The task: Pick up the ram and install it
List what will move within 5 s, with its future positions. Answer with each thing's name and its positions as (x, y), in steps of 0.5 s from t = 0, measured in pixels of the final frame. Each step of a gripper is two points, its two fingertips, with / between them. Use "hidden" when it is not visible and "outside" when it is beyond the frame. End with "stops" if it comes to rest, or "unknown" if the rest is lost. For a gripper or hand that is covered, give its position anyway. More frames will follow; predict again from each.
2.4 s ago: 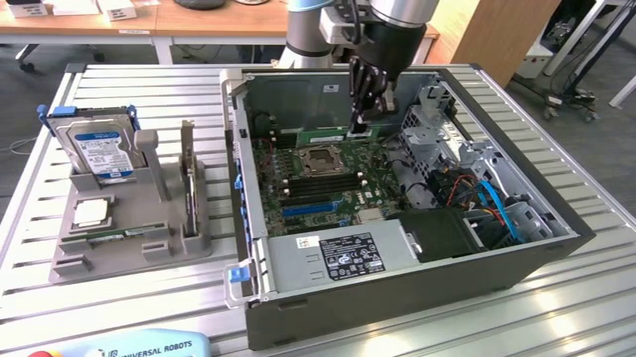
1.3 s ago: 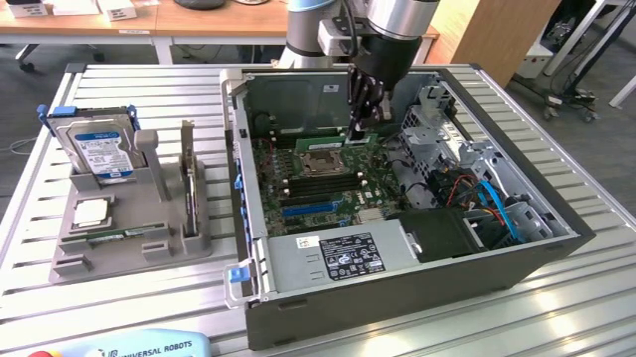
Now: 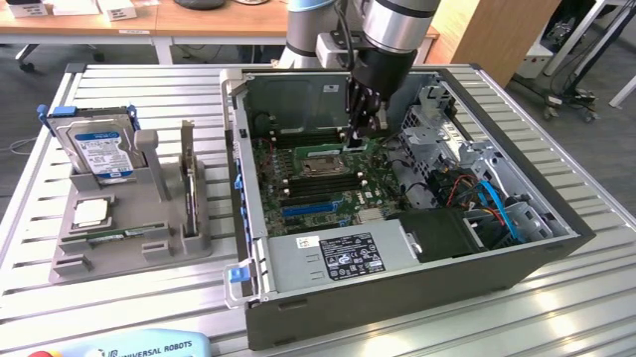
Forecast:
green RAM stick: (332, 150) (331, 152) (331, 154) (330, 156) (328, 162) (327, 167) (327, 168) (327, 170) stops
black robot gripper: (354, 148)/(353, 145) (353, 150)/(352, 147) (352, 152)/(351, 149) (352, 154)/(351, 151) (350, 160)/(349, 157) (348, 165)/(347, 162) (347, 166)/(346, 163) stops

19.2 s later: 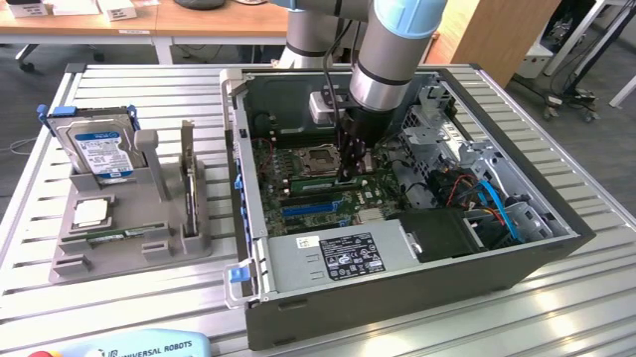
black robot gripper: (344, 182)/(343, 179) (344, 184)/(343, 178) (345, 183)/(343, 175) (346, 179)/(344, 171) (347, 176)/(345, 167) (348, 172)/(345, 164) (349, 169)/(346, 161) stops

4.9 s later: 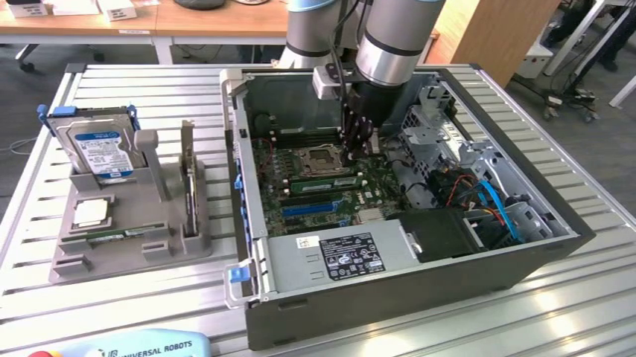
black robot gripper: (350, 165)/(349, 162) (352, 164)/(351, 161) (354, 164)/(353, 161) (359, 164)/(358, 161) (364, 164)/(363, 161) (368, 164)/(367, 161) (368, 165)/(367, 162) (367, 169)/(366, 166) stops

